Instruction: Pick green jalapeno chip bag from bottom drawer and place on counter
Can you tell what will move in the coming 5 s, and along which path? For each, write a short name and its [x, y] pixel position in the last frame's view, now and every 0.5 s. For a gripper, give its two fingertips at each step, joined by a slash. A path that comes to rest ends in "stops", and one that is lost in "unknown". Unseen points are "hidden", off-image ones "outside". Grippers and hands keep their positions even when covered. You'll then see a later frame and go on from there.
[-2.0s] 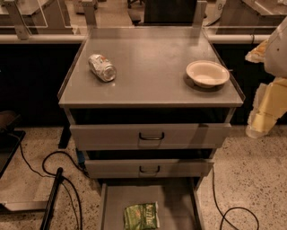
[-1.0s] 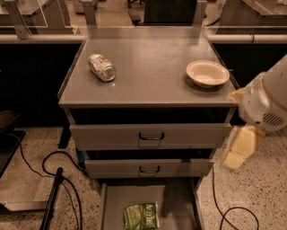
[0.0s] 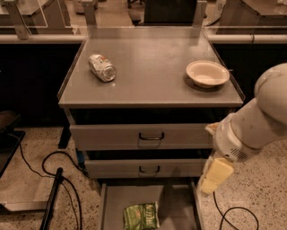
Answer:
robot gripper with yellow fingers: [203, 193]/[206, 128] [197, 196]/[201, 134] [191, 200]/[196, 140] [185, 206]/[190, 148] [178, 216]/[182, 162] [175, 219]/[179, 165] [168, 228]/[172, 175] [164, 228]/[166, 187] [161, 228]/[164, 189] [154, 228]/[158, 194] [151, 228]/[156, 196]

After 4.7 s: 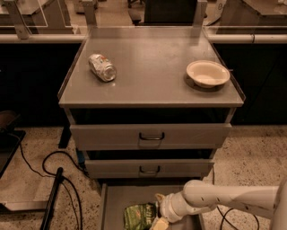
robot gripper with yellow fingers: [152, 228]/[156, 195] [150, 228]/[156, 196] [149, 228]/[156, 196] [150, 228]/[158, 197] [151, 228]/[160, 198] [153, 228]/[163, 199] [157, 228]/[167, 201] [155, 228]/[164, 201] [147, 228]/[157, 197] [144, 228]/[154, 197] [142, 228]/[152, 198]

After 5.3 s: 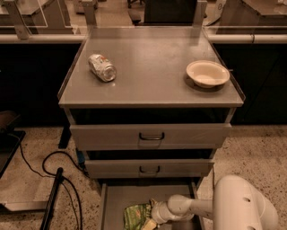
green jalapeno chip bag: [141, 217] [141, 217] [139, 219] [139, 219] [140, 219] [140, 219] [142, 217] [145, 214] [148, 212] [152, 211] [155, 210]
robot gripper with yellow fingers: [142, 228]/[151, 200] [142, 228]/[150, 201] [141, 225]/[147, 206] [141, 223]/[146, 208] [142, 221]/[145, 209] [142, 220]/[146, 210] [144, 216]/[147, 208] [147, 213]/[150, 205] [151, 211]/[154, 203] [154, 209]/[158, 202] [158, 209]/[161, 201]

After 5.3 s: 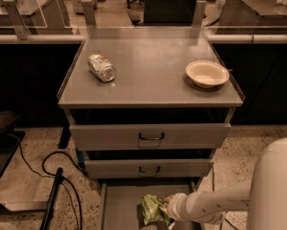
green jalapeno chip bag: [157, 209] [163, 200] [170, 192] [170, 189] [171, 183] [172, 164] [173, 156] [174, 150] [177, 135] [179, 117] [179, 96]
robot gripper with yellow fingers: [160, 208]/[163, 200] [166, 198]/[169, 191] [173, 190]/[176, 183] [173, 187]/[176, 180] [174, 181]/[177, 174] [177, 163]/[180, 155] [178, 156]/[182, 148] [180, 150]/[184, 142] [184, 136]/[189, 128] [186, 119]/[192, 111] [187, 99]/[193, 90]

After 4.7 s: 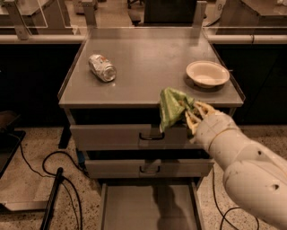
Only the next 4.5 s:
green jalapeno chip bag: [179, 110] [180, 90] [171, 79] [157, 73] [151, 71] [150, 71] [148, 71] [150, 71] [151, 70] [152, 70]
robot gripper with yellow fingers: [186, 112]/[192, 103] [188, 92]/[194, 83] [179, 81]/[186, 72] [165, 75]/[171, 67] [159, 72]/[165, 64] [157, 71]/[162, 63] [155, 69]/[160, 62] [156, 69]/[161, 61] stops

